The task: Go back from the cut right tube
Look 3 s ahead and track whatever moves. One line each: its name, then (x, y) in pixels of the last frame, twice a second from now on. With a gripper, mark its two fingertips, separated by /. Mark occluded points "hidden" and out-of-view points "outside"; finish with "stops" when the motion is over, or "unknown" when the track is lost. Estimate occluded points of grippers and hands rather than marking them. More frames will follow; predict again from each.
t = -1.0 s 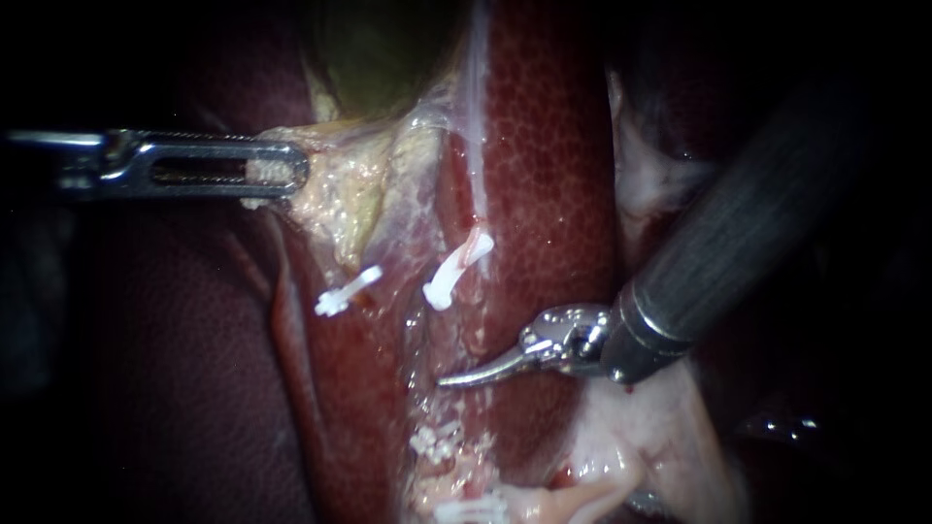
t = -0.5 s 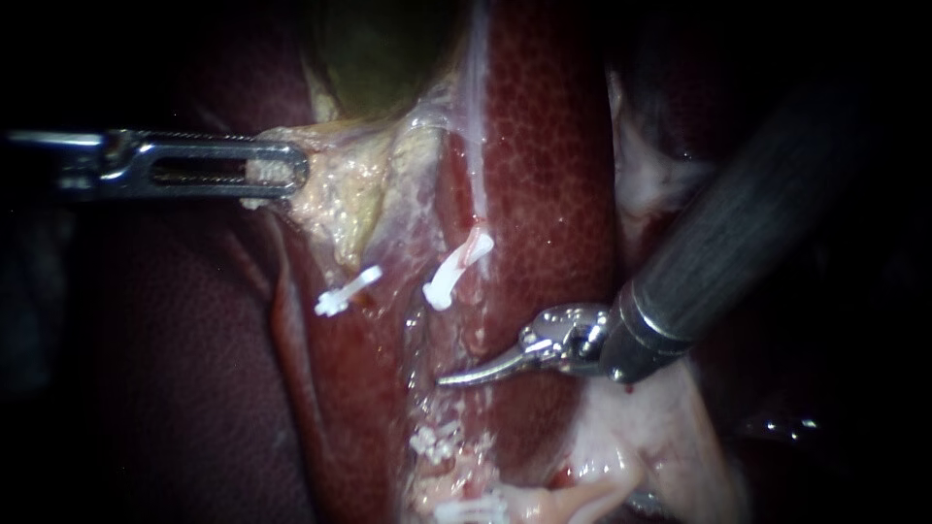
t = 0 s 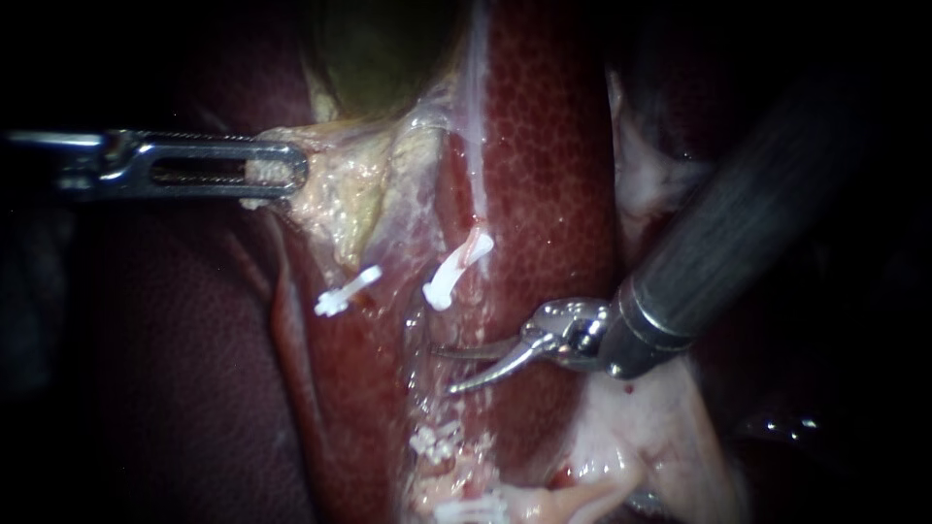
green gallbladder with fatty neck: (370, 111) (370, 111) (370, 111) (371, 111) (372, 112) (381, 116) (392, 122)
white surgical clip: (348, 291) (348, 291) (349, 292) (351, 293) (354, 294) (382, 299) (424, 300)
left gripper: (309, 164)/(304, 175) (308, 164)/(304, 175) (308, 165)/(304, 175) (311, 166)/(307, 176) (314, 167)/(309, 177) (342, 190)/(336, 201) (387, 221)/(381, 233)
right gripper: (449, 390)/(434, 352) (465, 389)/(447, 347) (505, 371)/(487, 317) (547, 346)/(528, 277) (564, 340)/(546, 268) (573, 337)/(556, 264) (571, 336)/(553, 263)

